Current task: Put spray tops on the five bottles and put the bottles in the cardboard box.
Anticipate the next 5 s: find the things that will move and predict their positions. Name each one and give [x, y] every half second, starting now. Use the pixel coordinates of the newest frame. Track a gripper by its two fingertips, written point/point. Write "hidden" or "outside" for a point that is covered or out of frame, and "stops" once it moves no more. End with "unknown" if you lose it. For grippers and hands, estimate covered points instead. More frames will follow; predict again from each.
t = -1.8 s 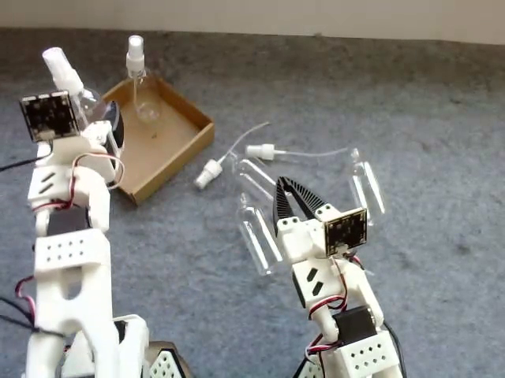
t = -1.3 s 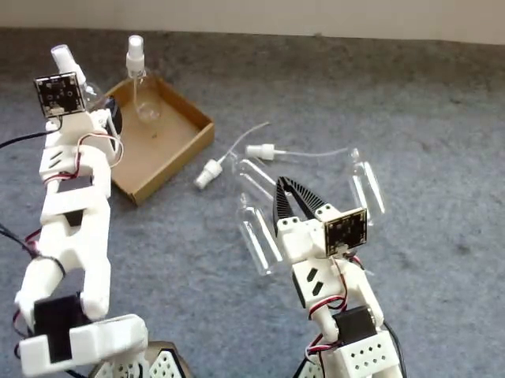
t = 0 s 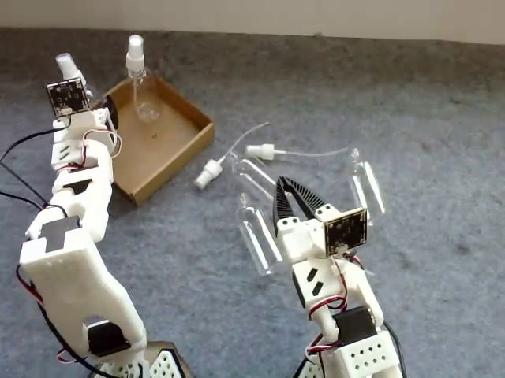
clear bottle with white spray top: [82, 97] [83, 90] [84, 91] [85, 95] [88, 100] [93, 109] stops
left gripper: [75, 99]/[109, 94] [74, 92]/[108, 87] [75, 93]/[108, 89] [77, 97]/[110, 93] [77, 105]/[114, 102] [76, 120]/[122, 119] [75, 122]/[121, 119] [74, 123]/[121, 120] [73, 124]/[121, 120] [67, 124]/[118, 120] [116, 151]/[167, 149]

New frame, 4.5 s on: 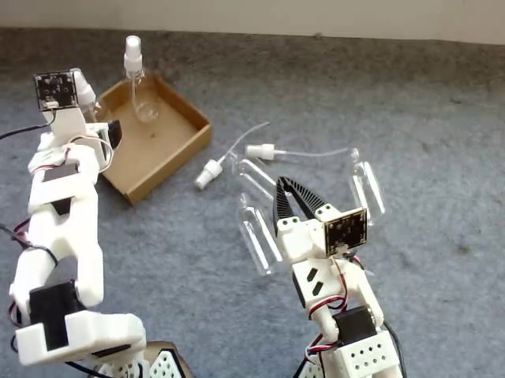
clear plastic bottle: [260, 236] [260, 236] [260, 236] [260, 236] [259, 237] [256, 238] [249, 240] [241, 238] [232, 237] [221, 226] [199, 227]
left gripper: [67, 124]/[118, 120] [116, 151]/[167, 149] [165, 179]/[215, 177] [215, 207]/[264, 206] [232, 231]/[279, 225] [233, 238]/[278, 230] [230, 237]/[273, 234] [226, 230]/[266, 237] [221, 223]/[259, 240] [211, 211]/[250, 230] [188, 208]/[227, 225]
right gripper: [279, 177]/[284, 176] [288, 175]/[293, 174] [297, 173]/[301, 172] [305, 171]/[310, 170] stops

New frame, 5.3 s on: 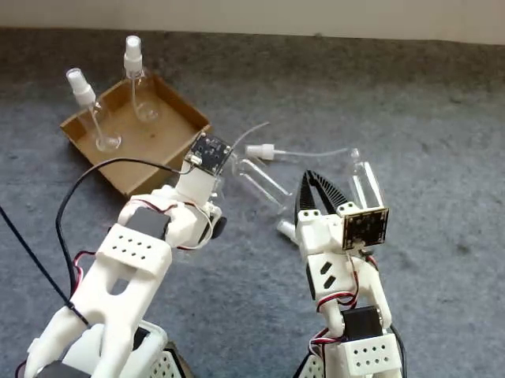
clear plastic bottle: [196, 224] [193, 223] [184, 218] [177, 213] [170, 209] [165, 205] [165, 205] [165, 205] [165, 205] [165, 205] [181, 211]
left gripper: [187, 203]/[226, 220] [183, 206]/[223, 220] [174, 203]/[215, 214] [165, 200]/[208, 208] [157, 198]/[200, 202] [150, 195]/[193, 197] [150, 195]/[193, 197] [150, 195]/[193, 197] [150, 195]/[193, 197] [150, 195]/[193, 197] [169, 196]/[210, 203]
right gripper: [305, 171]/[310, 170] [305, 196]/[309, 195] [340, 172]/[345, 171] [324, 197]/[335, 187] [308, 222]/[325, 204] [293, 246]/[315, 219] [286, 252]/[309, 223] [287, 253]/[308, 226] [286, 246]/[303, 225] [285, 237]/[297, 223] [287, 215]/[300, 205]

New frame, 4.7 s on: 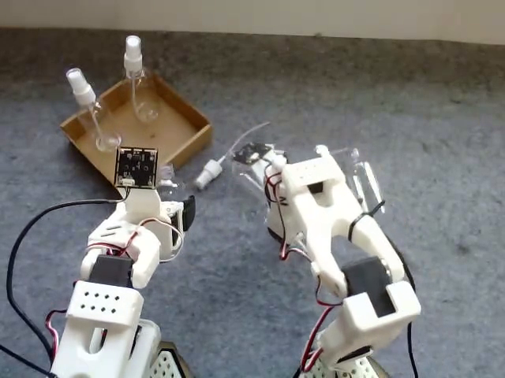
clear plastic bottle: [165, 205] [193, 215] [220, 224] [235, 232] [254, 246] [257, 240] [261, 235] [266, 225] [264, 220] [266, 214] [248, 191]
white spray top with tube: hidden hidden [308, 181] [314, 164] [318, 131] [315, 142] [313, 153] [301, 167] [291, 177] [286, 189] [266, 163]
left gripper: [150, 195]/[193, 197] [182, 196]/[222, 207] [214, 196]/[250, 217] [231, 202]/[269, 226] [251, 217]/[287, 246] [251, 213]/[290, 239] [252, 209]/[294, 233] [257, 196]/[301, 223] [258, 190]/[301, 220] [258, 185]/[306, 211] [238, 168]/[290, 183]
right gripper: [284, 234]/[294, 222] [289, 202]/[303, 193] [294, 170]/[312, 164] [303, 150]/[327, 149] [310, 110]/[340, 114] [308, 121]/[337, 126] [306, 133]/[334, 137] [294, 151]/[321, 154] [296, 158]/[332, 159] [316, 165]/[365, 165] [338, 168]/[381, 169]

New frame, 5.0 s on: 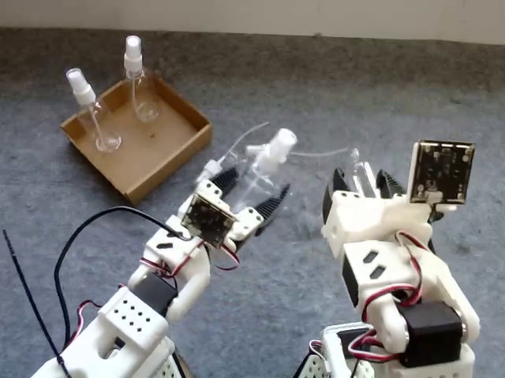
clear plastic bottle: [248, 191] [212, 161] [211, 154] [221, 142] [239, 127] [262, 135] [259, 147] [261, 147] [243, 143] [188, 130] [158, 119]
white spray top with tube: [266, 163] [223, 129] [220, 121] [227, 106] [238, 87] [262, 96] [259, 110] [250, 111] [228, 109] [177, 97] [149, 89]
left gripper: [238, 168]/[290, 183] [198, 140]/[254, 145] [194, 132]/[252, 137] [202, 120]/[259, 124] [217, 109]/[272, 110] [241, 119]/[294, 122] [239, 130]/[291, 134] [234, 127]/[288, 131] [215, 122]/[270, 124] [159, 112]/[214, 106] [131, 105]/[183, 97]
right gripper: [338, 168]/[381, 169] [316, 179]/[323, 179] [293, 185]/[298, 185] [270, 193]/[274, 192] [252, 197]/[257, 195] [247, 188]/[253, 186] [252, 178]/[257, 176] [257, 174]/[262, 172] [261, 171]/[266, 170] stops

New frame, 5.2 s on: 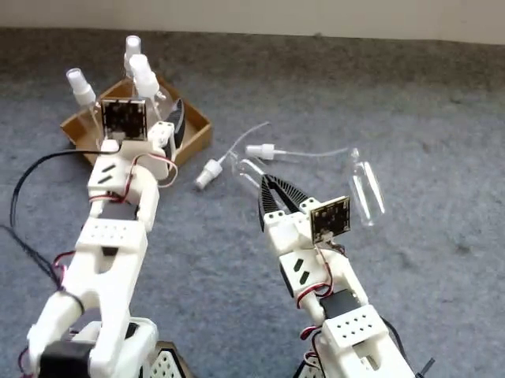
clear plastic bottle: [157, 117] [162, 115] [167, 114] [170, 114] [170, 114] [171, 114] [172, 116] [172, 120] [172, 125] stops
white spray top with tube: [148, 87] [155, 87] [161, 87] [165, 87] [166, 87] [166, 87] [167, 90] [168, 95] [168, 101] stops
left gripper: [132, 102]/[181, 98] [139, 100]/[185, 97] [146, 98]/[189, 96] [151, 96]/[191, 95] [152, 96]/[191, 95] [152, 96]/[192, 95] [153, 98]/[193, 98] [152, 100]/[197, 101] [150, 102]/[202, 103] [150, 106]/[203, 108] [148, 111]/[202, 113]

